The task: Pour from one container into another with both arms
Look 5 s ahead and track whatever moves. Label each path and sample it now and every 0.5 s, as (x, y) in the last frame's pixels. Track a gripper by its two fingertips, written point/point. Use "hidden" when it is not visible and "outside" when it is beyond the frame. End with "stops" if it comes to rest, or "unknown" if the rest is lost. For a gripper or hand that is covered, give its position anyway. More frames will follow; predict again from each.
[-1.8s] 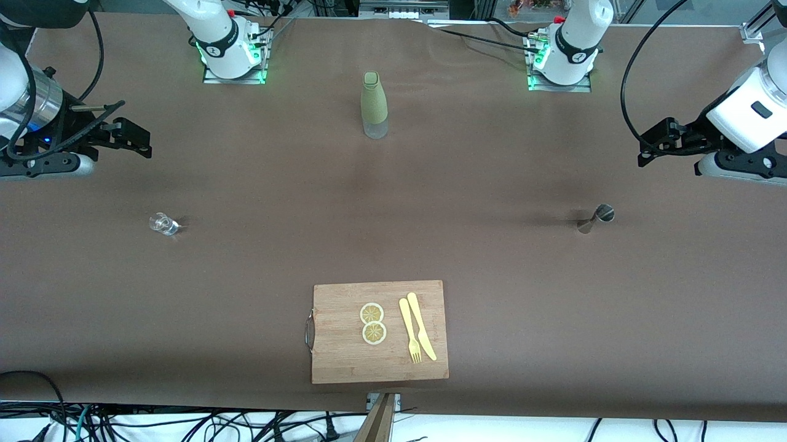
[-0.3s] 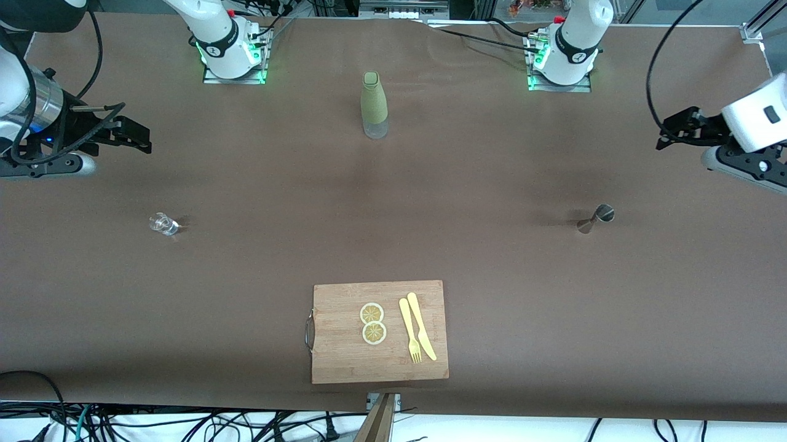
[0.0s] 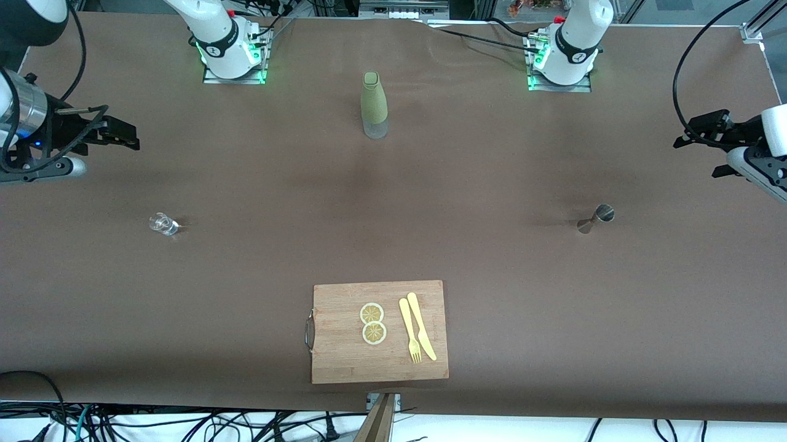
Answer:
small clear glass cup: (165, 225) (165, 225) (165, 225) (165, 225) (165, 225) (165, 225) (165, 225) (166, 226) (167, 226) (177, 227) (218, 226)
metal jigger: (596, 219) (596, 219) (596, 219) (596, 219) (596, 219) (596, 219) (596, 219) (596, 219) (596, 217) (591, 216) (567, 222)
robot's left gripper: (677, 144)/(713, 170) (679, 148)/(696, 183) (654, 170)/(657, 206) (636, 186)/(640, 219) (608, 197)/(616, 228) (592, 200)/(600, 231) (588, 203)/(595, 233) (586, 207)/(591, 230) (586, 210)/(590, 227) (587, 215)/(589, 222) (567, 219)/(568, 226)
robot's right gripper: (88, 151)/(136, 146) (68, 172)/(98, 147) (97, 196)/(104, 163) (115, 221)/(117, 187) (134, 234)/(138, 202) (153, 242)/(159, 211) (168, 245)/(174, 215) (181, 242)/(184, 220) (185, 234)/(187, 226) (198, 230)/(198, 226) (236, 227)/(236, 223)

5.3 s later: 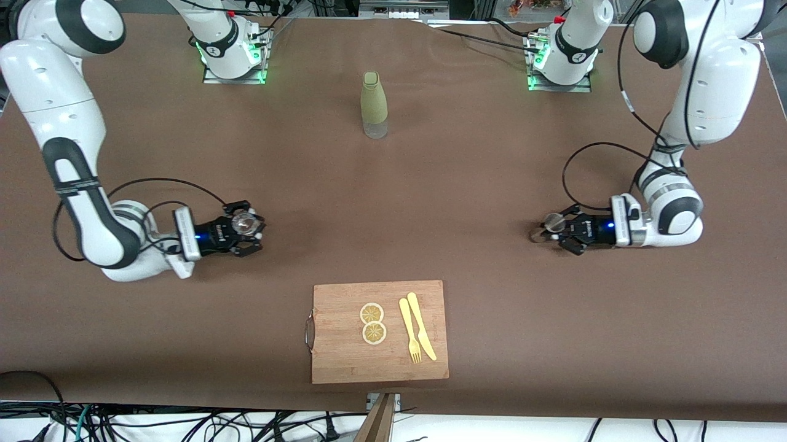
small clear glass cup: (247, 225) (283, 228) (319, 232) (347, 233) (351, 229) (354, 224) (355, 220) stops
metal jigger: (547, 228) (489, 225) (431, 221) (386, 219) (381, 223) stops
robot's left gripper: (539, 227)/(540, 235) (453, 231)/(454, 238) (401, 220)/(402, 227) (381, 219)/(381, 226) (377, 223)/(377, 231) stops
robot's right gripper: (272, 222)/(271, 217) (325, 228)/(324, 224) (354, 236)/(354, 232) (367, 239)/(367, 234) (372, 231)/(371, 227) (368, 228)/(367, 223) (364, 226)/(363, 222) (364, 223)/(363, 219) stops

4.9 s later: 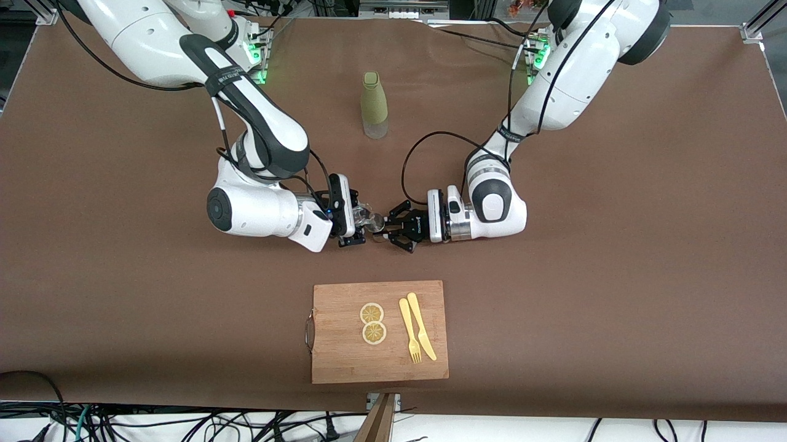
small clear glass cup: (360, 216) (354, 214) (322, 215) (268, 223) (246, 223) stops
metal jigger: (378, 226) (378, 228) (395, 233) (447, 232) (522, 222) (581, 213) (594, 207) stops
robot's left gripper: (373, 227)/(373, 234) (372, 227)/(373, 234) (387, 236)/(387, 243) (441, 231)/(441, 239) (516, 221)/(515, 228) (573, 213)/(574, 220) (589, 207)/(589, 213) (585, 205)/(586, 212) (596, 204)/(598, 229) (651, 203)/(649, 236) (661, 192)/(675, 222)
robot's right gripper: (368, 222)/(367, 218) (372, 220)/(372, 215) (344, 217)/(343, 212) (283, 225)/(281, 220) (268, 224)/(267, 220) (266, 220)/(265, 216) (263, 229)/(259, 208) (246, 234)/(241, 205) (209, 236)/(203, 204) (175, 234)/(172, 200) (144, 213)/(159, 179)

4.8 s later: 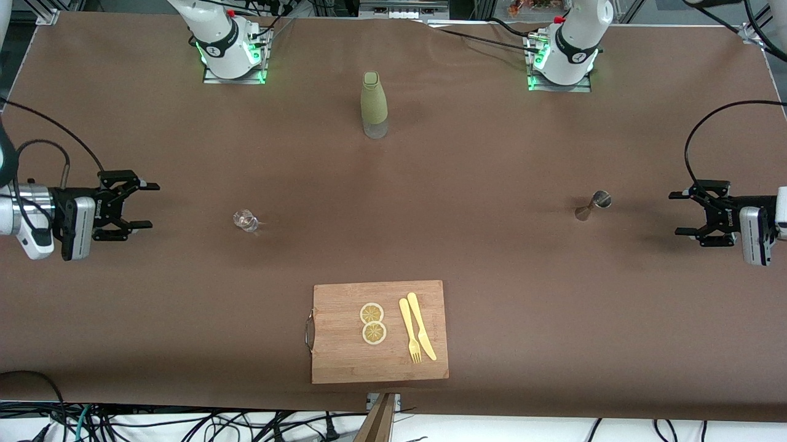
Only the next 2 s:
robot's left gripper: (669, 197)/(675, 230) (643, 177)/(673, 200) (660, 142)/(702, 165) (644, 145)/(695, 154) (649, 150)/(701, 154)
robot's right gripper: (151, 223)/(158, 189) (124, 190)/(152, 161) (86, 165)/(130, 151) (73, 166)/(120, 163) (59, 159)/(106, 159)

